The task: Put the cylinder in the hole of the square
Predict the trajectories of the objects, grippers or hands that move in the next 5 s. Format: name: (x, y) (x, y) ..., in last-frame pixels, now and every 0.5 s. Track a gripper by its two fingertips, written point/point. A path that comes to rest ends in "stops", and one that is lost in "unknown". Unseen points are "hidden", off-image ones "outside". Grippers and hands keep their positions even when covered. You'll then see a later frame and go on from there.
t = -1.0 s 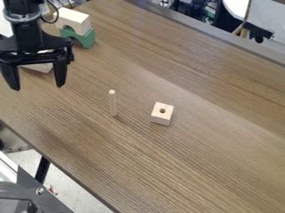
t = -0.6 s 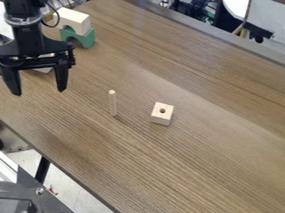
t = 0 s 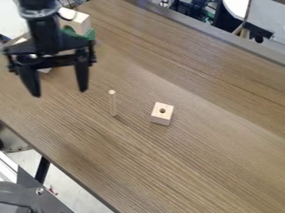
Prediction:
wooden cylinder: (113, 103) (113, 103) (113, 103) (110, 104) (108, 104) (126, 101) (151, 108) (182, 112) (214, 115) (194, 102) (179, 92)
black robot gripper: (37, 96)/(83, 92) (64, 100)/(109, 95) (82, 100)/(123, 96) (95, 106)/(118, 103) (103, 110)/(114, 108) (120, 110)/(132, 108) (145, 119)/(157, 114) (178, 121)/(188, 116) (211, 122)/(219, 118) (192, 108)/(199, 104) (178, 98)/(185, 94)

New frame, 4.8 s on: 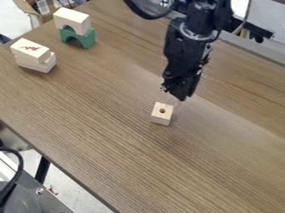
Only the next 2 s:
wooden cylinder: (182, 94) (175, 89) (170, 90) (168, 94) (165, 99)
black robot gripper: (181, 100)/(188, 96) (174, 96)/(181, 91) (169, 96)/(176, 91) (167, 100)/(174, 95) (164, 104)/(171, 99)

